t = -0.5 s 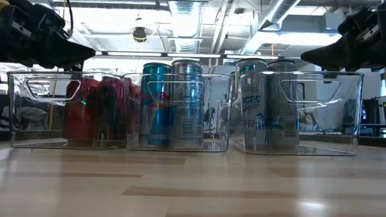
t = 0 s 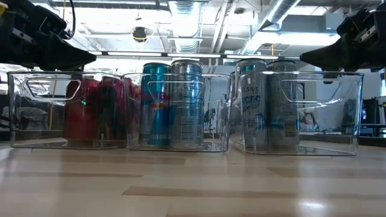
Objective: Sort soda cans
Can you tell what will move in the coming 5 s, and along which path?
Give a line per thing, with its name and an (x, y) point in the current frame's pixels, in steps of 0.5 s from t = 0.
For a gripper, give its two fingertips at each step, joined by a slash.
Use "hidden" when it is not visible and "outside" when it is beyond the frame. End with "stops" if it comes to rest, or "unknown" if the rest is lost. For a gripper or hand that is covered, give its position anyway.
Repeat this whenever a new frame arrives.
robot's left gripper: (93, 66)/(93, 66) (91, 45)/(91, 45) (92, 56)/(92, 56) (92, 57)/(92, 57) (92, 57)/(92, 57) (92, 60)/(92, 60) stops

